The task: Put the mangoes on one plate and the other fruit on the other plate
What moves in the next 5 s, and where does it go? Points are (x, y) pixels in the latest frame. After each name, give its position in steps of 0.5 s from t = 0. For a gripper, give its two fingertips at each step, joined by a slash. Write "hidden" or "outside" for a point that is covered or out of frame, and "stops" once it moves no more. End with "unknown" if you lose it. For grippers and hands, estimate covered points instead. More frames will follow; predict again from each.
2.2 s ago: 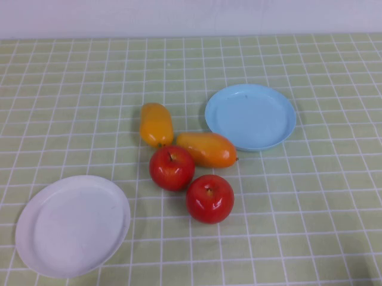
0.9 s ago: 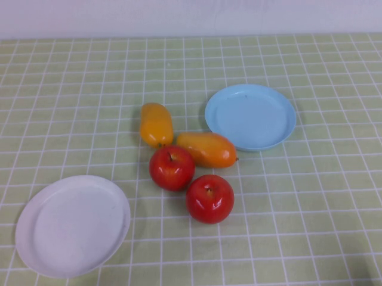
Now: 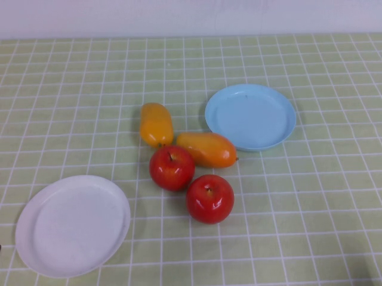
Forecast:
red apple: (172, 167) (172, 167) (172, 167) (172, 167) (172, 167) (172, 167) (170, 164) (167, 164) (117, 185) (76, 210) (77, 225)
robot's left gripper: outside (24, 230)/(24, 230) (89, 176)/(89, 176) (157, 168)/(157, 168) (157, 144)/(158, 144) (161, 138)/(186, 159) (162, 142)/(185, 164) (163, 145)/(183, 165) (125, 128)/(151, 145) (44, 207)/(76, 221) (42, 196)/(83, 211)

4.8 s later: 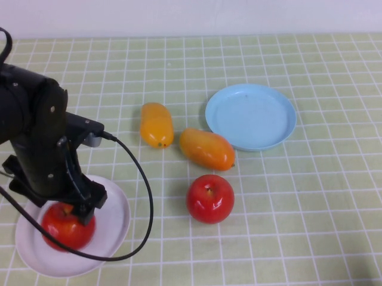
red apple: (68, 226) (90, 225) (74, 241) (75, 241) (74, 239) (71, 232) (70, 238) stops
red apple: (209, 198) (209, 198) (209, 198) (209, 198) (208, 197) (203, 198) (126, 184) (104, 185) (82, 187) (91, 193) (98, 191)
robot's left gripper: (47, 203)/(85, 218) (46, 177)/(89, 191) (178, 173)/(210, 203) (200, 171)/(228, 202) (202, 173)/(228, 204) (200, 176)/(222, 203) (119, 162)/(148, 183) (79, 147)/(110, 163) (72, 168)/(102, 185) (67, 165)/(102, 185) (34, 149)/(72, 165)

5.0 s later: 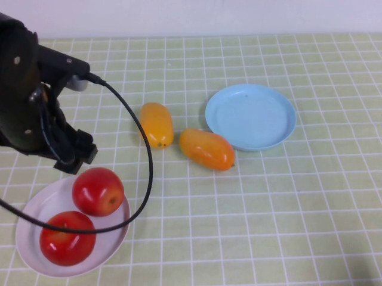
red apple: (98, 191) (101, 196) (102, 198) stops
robot's left gripper: (34, 149)/(72, 165) (20, 180)/(20, 180) outside outside outside outside stops
robot's right gripper: outside outside outside outside outside outside outside outside outside outside (279, 100)/(279, 100)

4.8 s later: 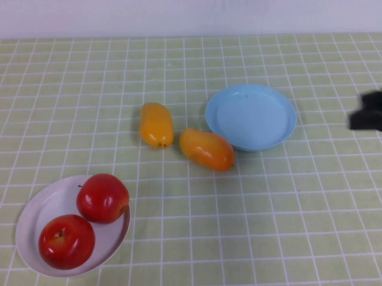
yellow mango: (156, 125) (156, 125) (156, 125) (156, 125) (156, 125) (157, 125) (159, 125) (185, 120) (226, 113) (248, 112) (241, 120)
robot's right gripper: (355, 124)/(355, 124) (176, 111)/(186, 108) (145, 117)/(178, 110) (144, 121)/(176, 114) (140, 112)/(172, 106) (143, 120)/(174, 112) (147, 133)/(175, 125) (148, 118)/(175, 111) (206, 71)/(238, 63) (238, 117)/(266, 112) (228, 119)/(262, 112)

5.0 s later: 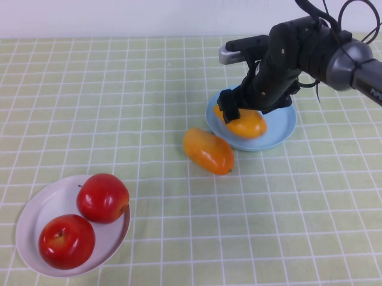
orange mango: (208, 151) (208, 151) (208, 152) (208, 153) (260, 93) (273, 105) (274, 111) stops
robot's right gripper: (228, 119)/(262, 112) (187, 134)/(212, 113) (195, 157)/(217, 135) (198, 160)/(218, 143) (235, 83)/(266, 75) (260, 106)/(289, 103) (256, 108)/(290, 104) (277, 95)/(284, 94) (364, 177)/(364, 177) outside outside

